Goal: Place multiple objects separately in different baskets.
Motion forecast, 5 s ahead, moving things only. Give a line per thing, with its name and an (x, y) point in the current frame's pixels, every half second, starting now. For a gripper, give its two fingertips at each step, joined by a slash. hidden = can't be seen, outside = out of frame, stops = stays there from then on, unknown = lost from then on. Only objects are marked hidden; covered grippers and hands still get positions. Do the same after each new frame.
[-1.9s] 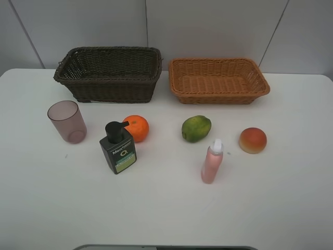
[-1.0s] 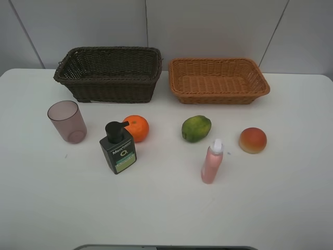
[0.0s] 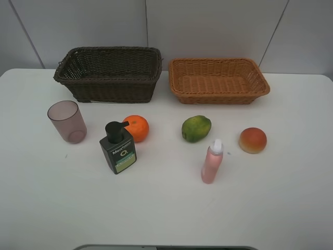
red-orange peach: (253, 141) (253, 141) (253, 141) (253, 141) (253, 141) (253, 141) (252, 141) (252, 141) (256, 134) (262, 100) (242, 83)
right gripper: outside outside (278, 110)/(316, 111) (245, 117)/(285, 127) (239, 128)/(277, 140) (233, 137)/(270, 149) (236, 141)/(264, 150) (238, 142)/(263, 150) (241, 136)/(267, 142) (246, 106)/(275, 104) (229, 89)/(254, 86)

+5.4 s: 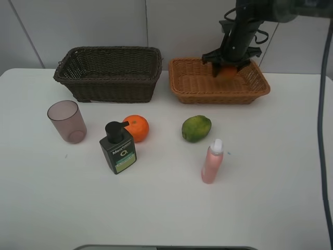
right gripper: (215, 77)/(237, 72) (209, 78)/(237, 73) (203, 79)/(235, 74) (197, 81)/(234, 75) (184, 94)/(224, 92) (176, 114)/(217, 118) (177, 117)/(216, 123) (178, 121)/(216, 127) (179, 125)/(213, 131) (180, 130)/(211, 136) (181, 131)/(210, 137)

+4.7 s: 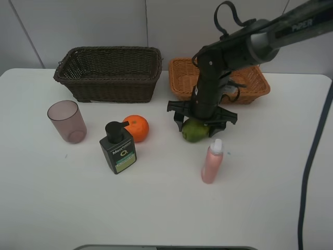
red-orange peach: hidden hidden hidden hidden hidden (225, 72) (233, 73) (241, 75) (242, 73) (241, 70) (241, 70)
green mango: (196, 129) (196, 128) (199, 119) (207, 93) (208, 73) (206, 71) (207, 72) (208, 74) (212, 76) (215, 77) (215, 78)
right gripper: (181, 131)/(210, 137) (181, 131)/(210, 137) (183, 123)/(214, 126) (190, 100)/(221, 96) (194, 80)/(221, 76) (191, 74)/(219, 70) (192, 72)/(223, 67) (193, 69)/(228, 64) (199, 91)/(241, 88) (205, 120)/(254, 120) (198, 135)/(246, 139)

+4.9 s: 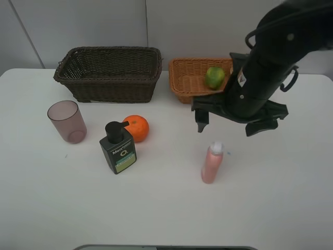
pink bottle with white cap: (212, 162) (212, 162) (212, 162) (212, 162) (211, 155) (209, 139) (206, 122) (193, 101) (172, 68) (146, 40) (136, 57)
right gripper: (200, 132)/(248, 136) (191, 150)/(237, 153) (189, 161)/(233, 163) (197, 164)/(227, 165) (202, 158)/(220, 157) (199, 142)/(218, 138) (195, 126)/(215, 120) (183, 105)/(202, 97) (162, 72)/(181, 63) (136, 41)/(154, 35) (128, 58)/(145, 55)

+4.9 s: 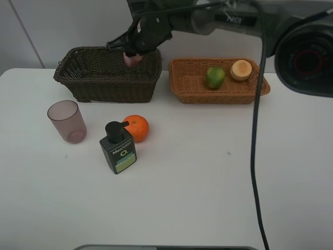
pink bottle with white cap: (135, 55) (140, 69) (144, 76) stops
right gripper: (128, 57)/(143, 55) (125, 62)/(155, 55) (126, 60)/(163, 53) (141, 63)/(177, 56) (200, 78)/(242, 70) (253, 85)/(302, 80) outside outside outside outside outside

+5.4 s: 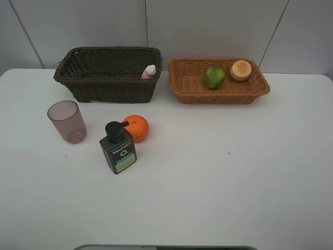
translucent mauve cup: (68, 122) (68, 122) (68, 122) (68, 122) (68, 122) (68, 122) (68, 122) (68, 122) (64, 114) (60, 105) (57, 97)
left gripper: outside outside outside (0, 105)/(25, 106) (9, 107)/(37, 108) (26, 110)/(58, 112) (36, 116)/(66, 117) (44, 123)/(72, 123) (45, 116)/(68, 117) (44, 106)/(61, 108) (43, 99)/(56, 101)

